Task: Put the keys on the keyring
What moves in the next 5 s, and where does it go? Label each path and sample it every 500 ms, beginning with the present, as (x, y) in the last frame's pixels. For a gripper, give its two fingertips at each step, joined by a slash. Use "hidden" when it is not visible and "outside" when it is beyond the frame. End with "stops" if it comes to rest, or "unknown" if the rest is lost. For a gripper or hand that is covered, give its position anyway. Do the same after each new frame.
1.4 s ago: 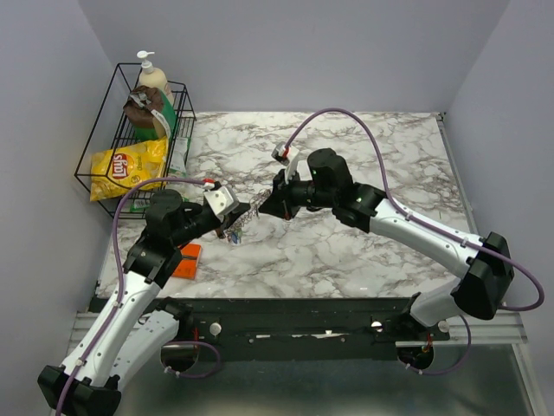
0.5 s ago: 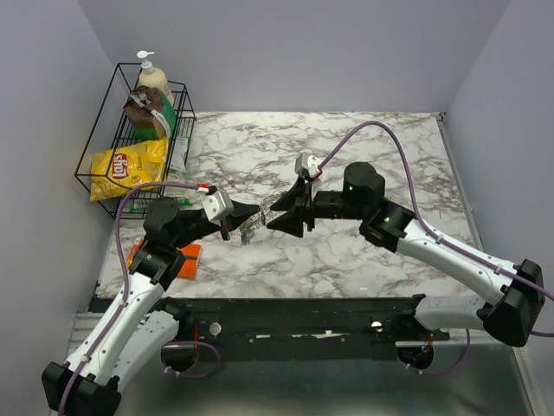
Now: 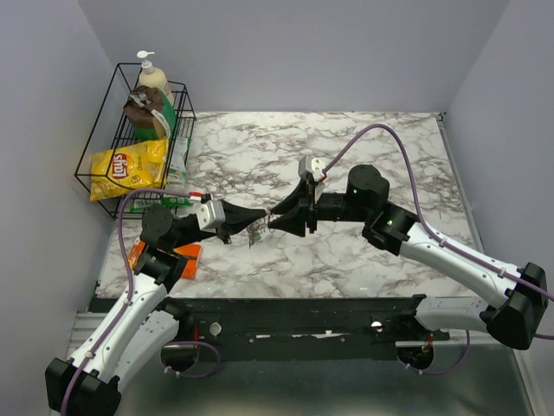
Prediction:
large metal keyring with keys: (267, 223) (266, 225) (266, 227) (269, 231) (275, 236) (278, 241) (280, 242) (281, 239) (284, 233) (292, 220) (299, 215)
key with black tag: (268, 221) (269, 223) (269, 226) (273, 231) (280, 238) (282, 242) (283, 243) (287, 240) (282, 235) (287, 226) (291, 224)
robot's left gripper: (266, 212)/(266, 212) (267, 213)/(267, 213) (267, 215)/(267, 215) (263, 201)/(266, 214) (268, 192)/(270, 207) (282, 215)/(282, 225) (282, 223)/(282, 231) (282, 229)/(282, 229) (283, 225)/(283, 225) (284, 211)/(284, 211) (288, 212)/(288, 212)
robot's right gripper: (269, 222)/(271, 210) (269, 218)/(270, 213) (270, 215)/(270, 215) (272, 218)/(272, 218) (277, 224)/(277, 224) (280, 232)/(280, 232) (281, 231)/(281, 231) (283, 228)/(283, 228) (291, 222)/(291, 212) (294, 219)/(295, 210) (295, 219)/(296, 212)

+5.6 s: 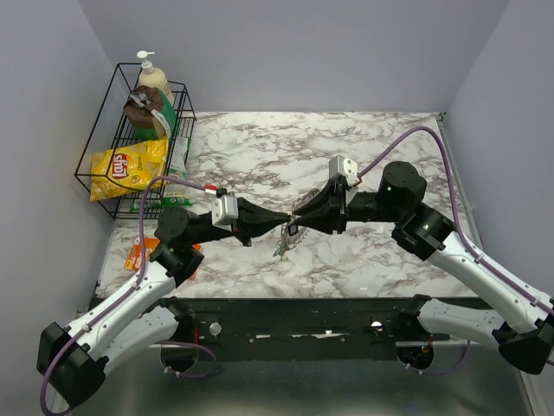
large metal keyring with keys: (299, 220) (291, 218) (291, 220) (289, 229) (285, 230) (287, 232) (289, 233) (288, 233) (288, 234) (286, 233) (290, 227)
key with black tag: (293, 228) (300, 232) (296, 232) (297, 236) (300, 236) (301, 238) (301, 238) (301, 238) (302, 238) (297, 233) (299, 224)
robot's left gripper: (291, 217)/(291, 217) (293, 219)/(293, 219) (292, 220)/(292, 220) (284, 202)/(287, 215) (286, 203)/(287, 213) (289, 221)/(288, 229) (294, 222)/(293, 232) (295, 216)/(294, 228) (296, 222)/(296, 222) (293, 223)/(293, 223) (294, 212)/(294, 212)
robot's right gripper: (293, 221)/(294, 214) (293, 219)/(293, 217) (293, 219)/(293, 219) (291, 223)/(291, 223) (293, 225)/(293, 225) (293, 225)/(293, 225) (293, 225)/(293, 225) (293, 225)/(293, 225) (294, 226)/(294, 226) (297, 226)/(298, 213) (300, 220)/(302, 203)

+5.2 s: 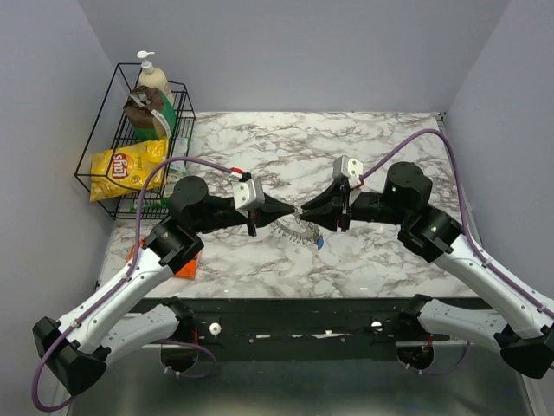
large metal keyring with keys: (294, 224) (292, 221) (290, 218) (288, 213) (286, 206) (287, 202) (287, 207) (292, 213) (292, 221) (289, 229) (289, 230)
key with black tag: (303, 221) (303, 219) (302, 218) (300, 215) (297, 211) (301, 206) (301, 201) (303, 206) (307, 216) (311, 224) (319, 224)
robot's left gripper: (295, 208)/(295, 208) (297, 204)/(297, 204) (297, 200)/(297, 200) (295, 198)/(295, 198) (295, 193)/(295, 193) (295, 188)/(295, 188) (293, 187)/(293, 187) (299, 187)/(299, 187) (299, 208)/(299, 208) (308, 211)/(310, 214) (300, 183)/(317, 203)
robot's right gripper: (299, 215)/(301, 208) (299, 210)/(299, 210) (299, 209)/(299, 209) (299, 210)/(299, 210) (298, 215)/(298, 209) (299, 226)/(302, 201) (307, 225)/(316, 190) (306, 229)/(316, 195) (305, 235)/(314, 203) (305, 238)/(315, 207) (307, 236)/(318, 205)

